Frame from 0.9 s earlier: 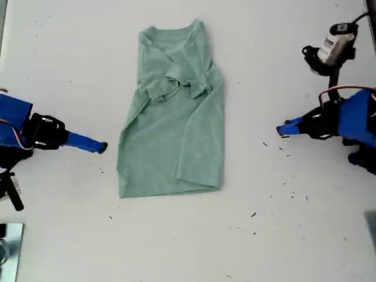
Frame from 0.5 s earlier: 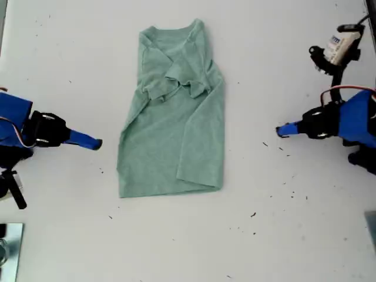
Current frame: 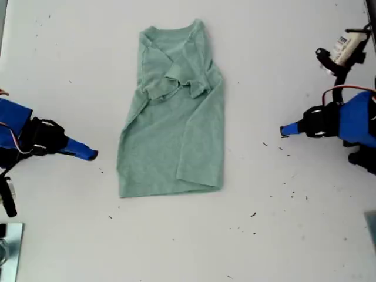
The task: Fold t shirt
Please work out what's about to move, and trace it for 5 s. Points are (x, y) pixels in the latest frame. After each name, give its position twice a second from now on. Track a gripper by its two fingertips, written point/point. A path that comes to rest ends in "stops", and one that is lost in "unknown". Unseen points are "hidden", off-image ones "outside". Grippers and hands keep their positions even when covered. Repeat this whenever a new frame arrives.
green t-shirt: (174, 117) (174, 117) (174, 117) (174, 117) (173, 117) (170, 117) (167, 117) (172, 111) (175, 107) stops
robot's left gripper: (91, 158)/(91, 158) (77, 152)/(78, 152) (101, 166)/(101, 166) (106, 162)/(127, 165) (123, 179)/(139, 181) (124, 181)/(124, 181) (119, 176)/(120, 176) (145, 168)/(145, 168) (188, 163)/(199, 165) (142, 132)/(157, 133) (86, 169)/(87, 169)
robot's right gripper: (286, 131)/(285, 131) (286, 130)/(285, 130) (286, 132)/(285, 132) (286, 134)/(285, 134) (287, 143)/(285, 143) (287, 144)/(286, 144) (288, 145)/(287, 145) (289, 147)/(288, 147) (291, 153)/(289, 153) (290, 152)/(289, 152) (290, 149)/(288, 149)

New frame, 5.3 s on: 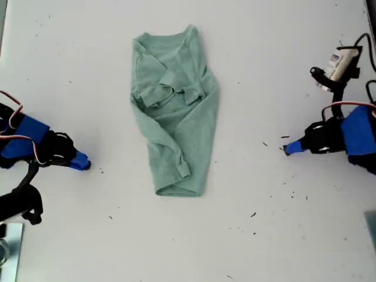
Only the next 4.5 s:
green t-shirt: (175, 107) (175, 107) (175, 107) (175, 108) (175, 111) (175, 129) (171, 127) stops
robot's left gripper: (88, 171)/(88, 171) (108, 172)/(108, 172) (148, 168)/(163, 172) (152, 167)/(177, 173) (155, 168)/(162, 170) (162, 199)/(163, 199) (159, 214)/(159, 215) (162, 125)/(173, 125) (99, 72)/(110, 61) (100, 139)/(103, 136)
robot's right gripper: (290, 149)/(289, 149) (286, 144)/(284, 144) (215, 149)/(198, 158) (213, 157)/(192, 166) (204, 171)/(194, 175) (211, 184)/(210, 185) (203, 179)/(202, 180) (197, 90)/(182, 92) (272, 63)/(258, 59) (286, 124)/(273, 124)

